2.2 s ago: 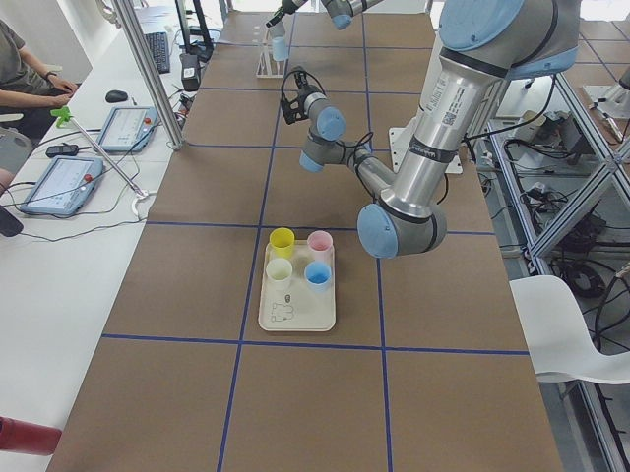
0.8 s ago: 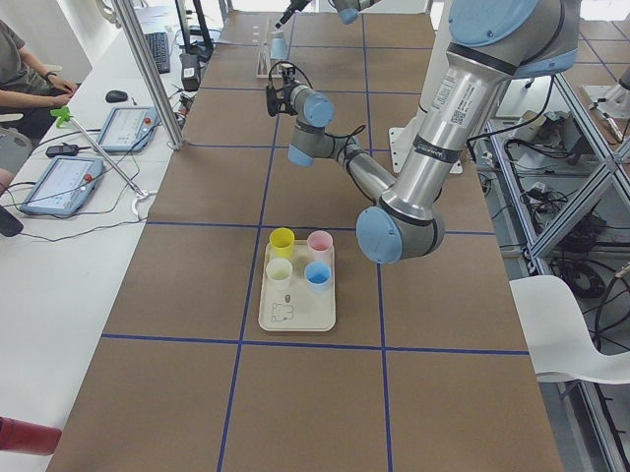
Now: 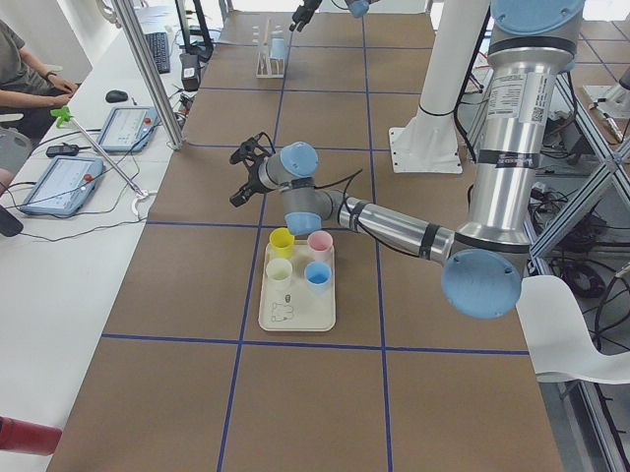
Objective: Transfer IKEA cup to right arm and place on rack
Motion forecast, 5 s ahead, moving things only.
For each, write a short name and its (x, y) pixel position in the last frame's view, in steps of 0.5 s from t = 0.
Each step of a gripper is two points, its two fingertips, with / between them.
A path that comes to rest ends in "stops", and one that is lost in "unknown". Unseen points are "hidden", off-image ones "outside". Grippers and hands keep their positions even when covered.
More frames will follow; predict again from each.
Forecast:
pale cream cup: (280, 273) (280, 273) (280, 273) (280, 273) (280, 273) (280, 273) (277, 268) (274, 259) (270, 250) (282, 194) (297, 130)
robot's left gripper: (234, 197)/(252, 177) (236, 257)/(256, 239) (249, 282)/(266, 262) (263, 282)/(275, 259) (264, 288)/(276, 264) (267, 294)/(277, 271) (274, 294)/(281, 278) (280, 284)/(280, 283) (265, 262)/(265, 260) (266, 202)/(266, 201) (291, 132)/(291, 131)
robot's right gripper: (291, 32)/(299, 32) (298, 38)/(305, 39) (301, 40)/(308, 43) (303, 45)/(310, 48) (303, 46)/(310, 49) (303, 46)/(310, 49) (303, 47)/(310, 49) (303, 47)/(310, 49) (303, 48)/(310, 50) stops

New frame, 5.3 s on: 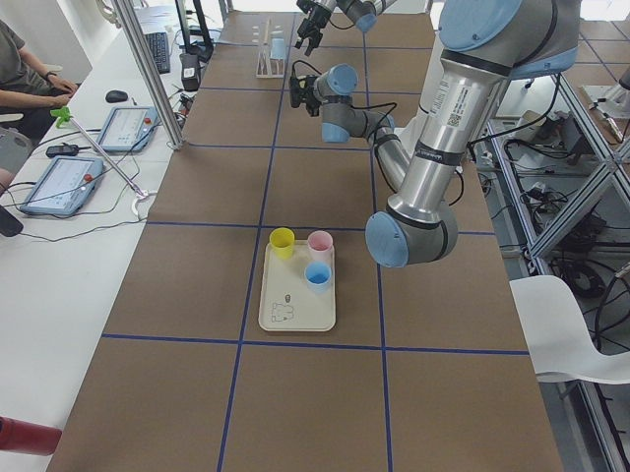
pale cream cup: (307, 87) (306, 74) (306, 62) (305, 49) (307, 44) (309, 40) (307, 39) (304, 37) (297, 31) (290, 25) (285, 20)
robot's left gripper: (304, 102)/(304, 101) (306, 79)/(306, 78) (309, 66)/(309, 65) (309, 59)/(309, 58) (312, 57)/(312, 56) (313, 53)/(313, 53) (313, 58)/(311, 49) (306, 66)/(301, 40) (296, 72)/(292, 45) (294, 75)/(290, 48) (294, 77)/(290, 51)
robot's right gripper: (298, 50)/(307, 56) (294, 41)/(306, 54) (299, 37)/(313, 52) (301, 39)/(316, 54) (297, 37)/(313, 54) (295, 39)/(311, 55) (296, 42)/(308, 54) (294, 41)/(305, 53) (287, 33)/(294, 38) (281, 20)/(286, 16) (277, 12)/(282, 5)

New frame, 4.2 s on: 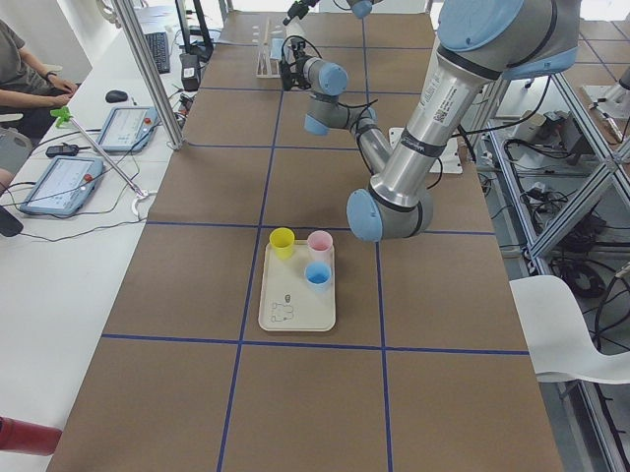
pale cream cup: (293, 29) (288, 23) (283, 17) (279, 19) (277, 22) (277, 24) (279, 27) stops
robot's right gripper: (285, 26)/(290, 27) (279, 17)/(283, 11) (275, 10)/(279, 3) (267, 13)/(272, 6) (267, 15)/(272, 7) (268, 15)/(273, 8) (269, 16)/(274, 8) (271, 18)/(275, 11) (273, 19)/(277, 12) (275, 20)/(282, 10) (286, 16)/(291, 7)

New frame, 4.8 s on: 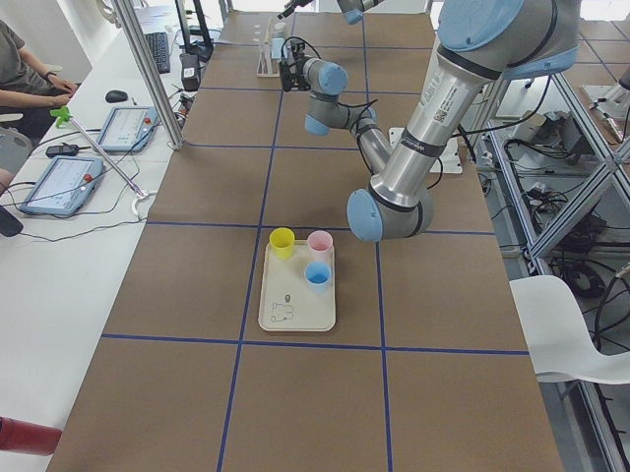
robot's left gripper: (294, 77)/(290, 50) (282, 96)/(285, 70) (263, 141)/(275, 120) (260, 207)/(278, 188) (274, 261)/(292, 239) (278, 276)/(295, 254) (288, 289)/(303, 265) (294, 296)/(308, 271) (301, 299)/(314, 274) (307, 297)/(319, 275) (314, 289)/(316, 285)
robot's right gripper: (280, 19)/(286, 9) (293, 17)/(297, 10) (298, 28)/(302, 24) (303, 39)/(306, 35) (305, 44)/(307, 40) stops

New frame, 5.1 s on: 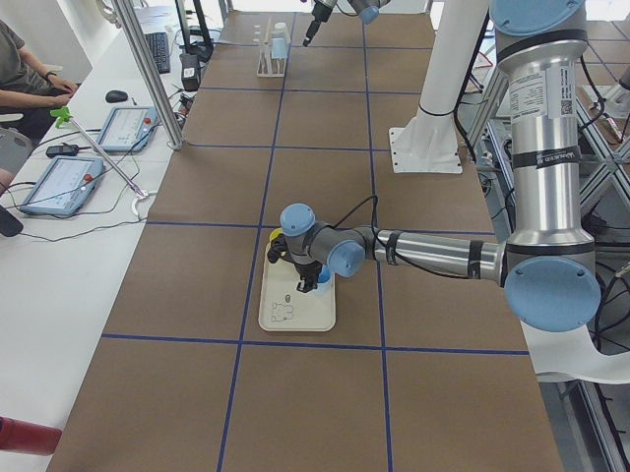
blue cup: (318, 277) (302, 254) (284, 218) (268, 161) (274, 130) (279, 99) (285, 70) (288, 60) (292, 55) (295, 51) (297, 48)
robot's left gripper: (314, 287)/(315, 285) (301, 269)/(302, 269) (275, 228)/(275, 228) (269, 158)/(269, 157) (287, 108)/(287, 108) (288, 88)/(288, 87) (288, 82)/(288, 81) (291, 71)/(291, 71) (294, 65)/(294, 65) (296, 62)/(296, 61) (299, 61)/(299, 60)
robot's right gripper: (305, 47)/(308, 44) (304, 48)/(307, 45) (301, 49)/(305, 47) (297, 51)/(302, 51) (291, 52)/(298, 56) (291, 50)/(300, 59) (287, 43)/(301, 58) stops

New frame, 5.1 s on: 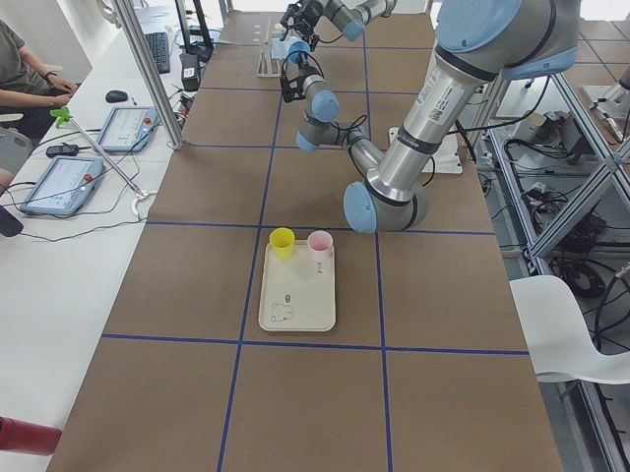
blue cup: (297, 48) (297, 48) (294, 48) (285, 46) (276, 42) (267, 34) (259, 27) (257, 29) (255, 31) stops
robot's left gripper: (299, 61)/(299, 60) (299, 60)/(299, 59) (300, 68)/(298, 53) (298, 73)/(295, 53) (296, 77)/(293, 56) (296, 80)/(293, 60) stops
robot's right gripper: (283, 42)/(299, 58) (285, 45)/(297, 57) (285, 44)/(297, 56) (279, 43)/(289, 54) (263, 36)/(270, 41) (252, 22)/(258, 18) (250, 23)/(256, 16) (248, 26)/(254, 19) (246, 28)/(252, 21) stops

